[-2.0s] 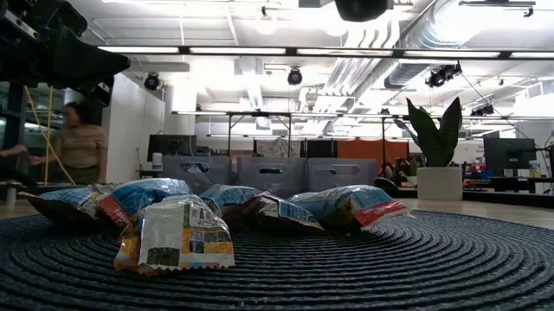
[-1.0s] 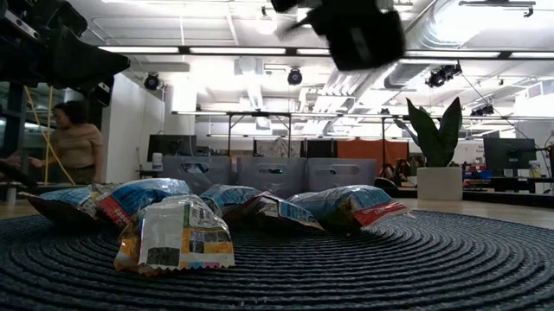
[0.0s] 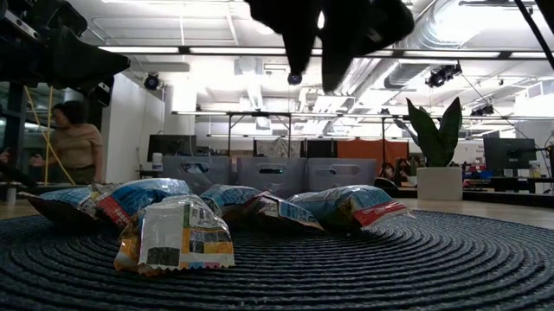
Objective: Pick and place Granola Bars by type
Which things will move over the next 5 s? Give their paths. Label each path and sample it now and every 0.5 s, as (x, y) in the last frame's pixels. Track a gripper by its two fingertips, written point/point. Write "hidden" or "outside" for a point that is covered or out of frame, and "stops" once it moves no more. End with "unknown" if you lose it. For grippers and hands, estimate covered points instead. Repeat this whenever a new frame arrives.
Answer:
blue and red granola bar: (348, 207) (348, 207) (348, 207) (348, 207) (348, 207) (350, 207) (346, 195) (322, 136) (299, 77) (284, 25) hidden
orange and white granola bar: (175, 236) (175, 236) (175, 236) (175, 236) (176, 236) (169, 236) (158, 237) stops
right gripper: (296, 77)/(328, 93) (302, 162)/(351, 175) (318, 213)/(374, 210) (317, 215)/(373, 212) (328, 229)/(372, 219) (331, 231)/(369, 220) (332, 217)/(359, 207) (312, 150)/(335, 143) (291, 83)/(311, 79) (278, 28)/(295, 27) outside

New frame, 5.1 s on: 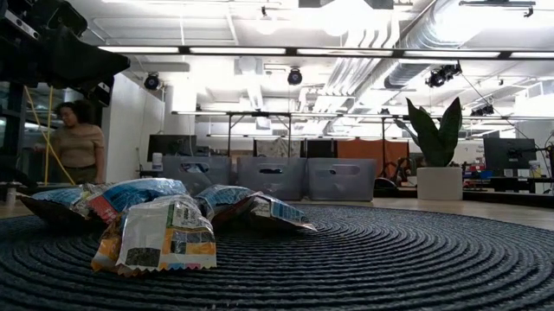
blue and red granola bar: hidden (327, 1) (340, 35) (332, 90) (330, 138) (330, 142) (339, 165) (337, 176) (331, 183) (327, 189) (327, 189)
right gripper: outside outside (332, 42)/(341, 41) (328, 97)/(336, 96) (325, 144)/(333, 142) (323, 148)/(332, 146) (333, 167)/(341, 166) (331, 161)/(340, 163) (325, 148)/(336, 153) (317, 126)/(329, 134) (298, 67)/(309, 83)

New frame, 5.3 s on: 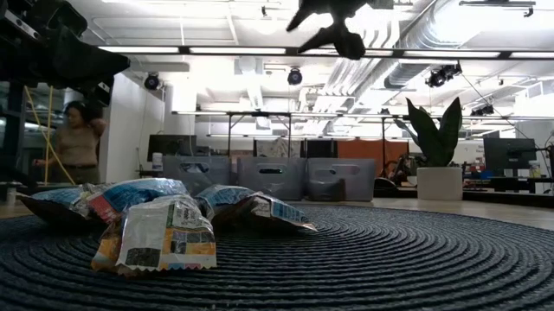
right gripper: (287, 31)/(297, 52) (249, 31)/(264, 58) (211, 31)/(231, 65) (205, 66)/(229, 98) (216, 120)/(242, 145) (212, 148)/(236, 173) (212, 159)/(232, 186) (214, 161)/(234, 187) stops

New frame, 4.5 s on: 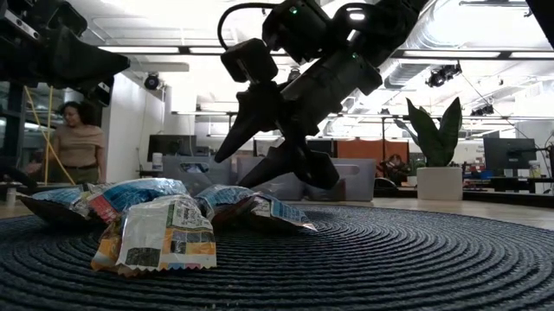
blue and red granola bar: (224, 204) (224, 204) (225, 202) (225, 201) (226, 199) (222, 194) (205, 147) (207, 69) (227, 17) hidden hidden
blue and red granola bar: (137, 202) (137, 202) (137, 202) (130, 203) (126, 203) stops
blue and white granola bar: (66, 207) (66, 207) (66, 207) (58, 206) (52, 206) stops
right gripper: (216, 162)/(235, 188) (215, 162)/(235, 188) (198, 170)/(228, 194) (191, 182)/(225, 199) (188, 190)/(220, 202) (185, 187)/(208, 194) (184, 140)/(202, 149) (200, 62)/(211, 75) (222, 9)/(229, 21) outside outside

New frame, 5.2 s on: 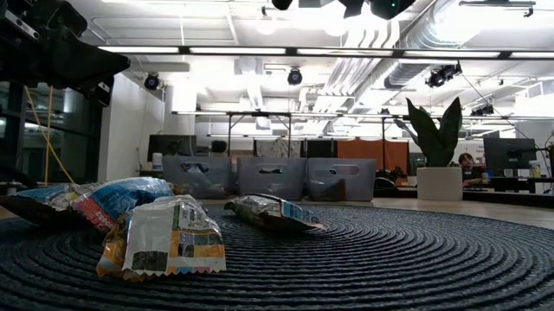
blue and red granola bar: hidden hidden (300, 73) (338, 138) (332, 168) (332, 184) stops
right gripper: outside outside (295, 71)/(300, 77) (330, 135)/(338, 136) (329, 160)/(334, 162) (323, 158)/(331, 163) (309, 116)/(318, 124) (294, 49)/(299, 65) outside outside outside

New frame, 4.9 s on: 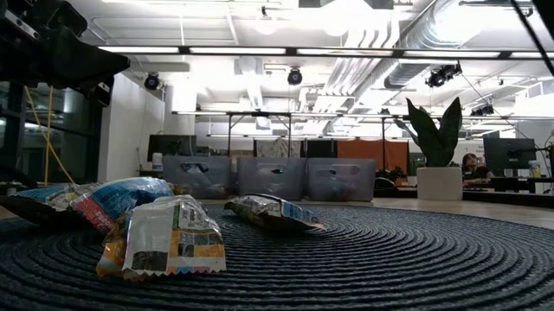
blue and silver granola bar: (274, 213) (274, 213) (274, 213) (274, 213) (274, 213) (273, 214) (273, 216) (288, 214) (308, 210) (309, 207) (305, 205)
orange and white granola bar: (164, 239) (164, 239) (164, 239) (164, 239) (164, 239) (147, 241) (122, 244) (153, 242) (233, 233) (264, 226) (261, 225)
blue and red granola bar: (122, 204) (122, 204) (122, 204) (122, 204) (122, 204) (116, 204) (106, 204) (123, 204) (166, 204) (181, 204) (179, 204)
blue and white granola bar: (48, 206) (48, 206) (48, 206) (48, 206) (48, 206) (41, 206) (31, 206) (50, 206) (98, 205) (119, 204) (117, 204)
round dark woven placemat: (264, 256) (264, 256) (264, 256) (264, 256) (264, 256) (262, 256) (259, 257) (268, 256) (289, 254) stops
right gripper: outside (214, 82)/(250, 98) (227, 133)/(270, 154) (231, 162)/(278, 183) (230, 185)/(280, 201) (227, 204)/(281, 213) (235, 213)/(281, 217) (258, 216)/(290, 215) (284, 215)/(306, 211) (287, 210)/(306, 207) (284, 208)/(303, 205)

